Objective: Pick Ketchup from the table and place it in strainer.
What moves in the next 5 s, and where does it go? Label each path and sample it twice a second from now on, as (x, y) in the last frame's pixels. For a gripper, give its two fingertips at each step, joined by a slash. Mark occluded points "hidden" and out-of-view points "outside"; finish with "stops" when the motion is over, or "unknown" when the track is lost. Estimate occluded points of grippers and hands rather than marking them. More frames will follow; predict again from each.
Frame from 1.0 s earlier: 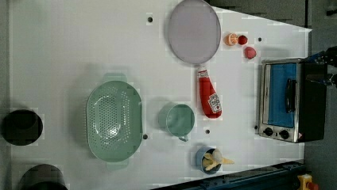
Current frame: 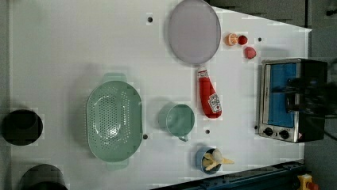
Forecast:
red ketchup bottle: (209, 94) (209, 94) (209, 95) (210, 95) (210, 95) (215, 92) (221, 87) (227, 82) (151, 108) (127, 116) (117, 115)
robot gripper: (273, 90)/(288, 107) (226, 105)/(244, 110) (216, 98)/(232, 98) (208, 103)/(223, 101) (199, 107)/(215, 105) (200, 105)/(217, 104) (203, 101)/(222, 102) (206, 97)/(227, 100) (132, 125)/(150, 129) (112, 133)/(130, 135) (110, 129)/(130, 130)

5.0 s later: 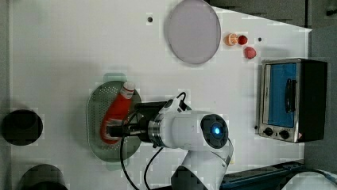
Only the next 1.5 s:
red ketchup bottle: (117, 115) (113, 116) (110, 120) (110, 120)
robot gripper: (107, 131)/(126, 131) (145, 113)/(168, 117) (217, 88)/(239, 100) (262, 72)/(281, 94)

